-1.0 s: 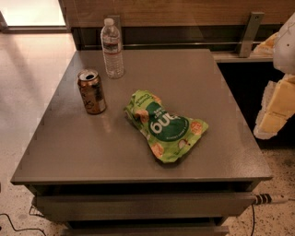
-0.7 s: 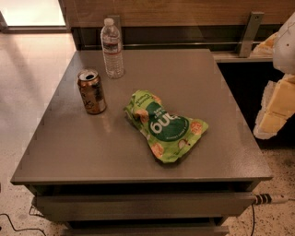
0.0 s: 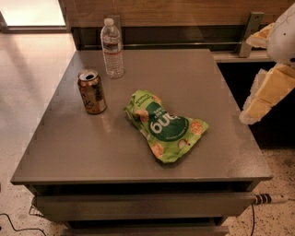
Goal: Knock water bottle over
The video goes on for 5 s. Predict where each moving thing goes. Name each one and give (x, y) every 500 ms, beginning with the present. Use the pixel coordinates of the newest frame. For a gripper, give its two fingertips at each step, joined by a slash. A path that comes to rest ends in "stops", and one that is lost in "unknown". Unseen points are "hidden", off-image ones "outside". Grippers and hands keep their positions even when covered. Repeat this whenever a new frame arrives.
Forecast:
robot gripper with yellow fingers: (244, 120)/(247, 41) (221, 106)/(233, 34) (198, 92)/(218, 28) (191, 87)/(214, 26) (175, 75)/(205, 24) (158, 63)/(194, 23) (141, 56)/(180, 23) (124, 56)/(161, 25) (112, 54)/(149, 23) (104, 56)/(140, 30) (98, 57)/(134, 34)

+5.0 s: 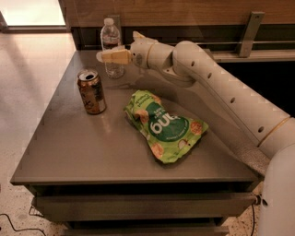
clear plastic water bottle: (112, 50) (112, 50) (111, 50) (109, 51) (107, 51) (113, 46) (122, 40) (128, 40) (129, 48) (127, 59) (125, 69)
robot gripper with yellow fingers: (98, 57)/(134, 34) (97, 51)/(123, 35) (100, 47)/(115, 37) (99, 46)/(111, 38) (98, 46)/(110, 38) (103, 42)/(114, 34) (111, 37)/(119, 28) (114, 40)/(121, 30) (115, 49)/(121, 39) (114, 63)/(118, 53) (112, 77)/(115, 66)

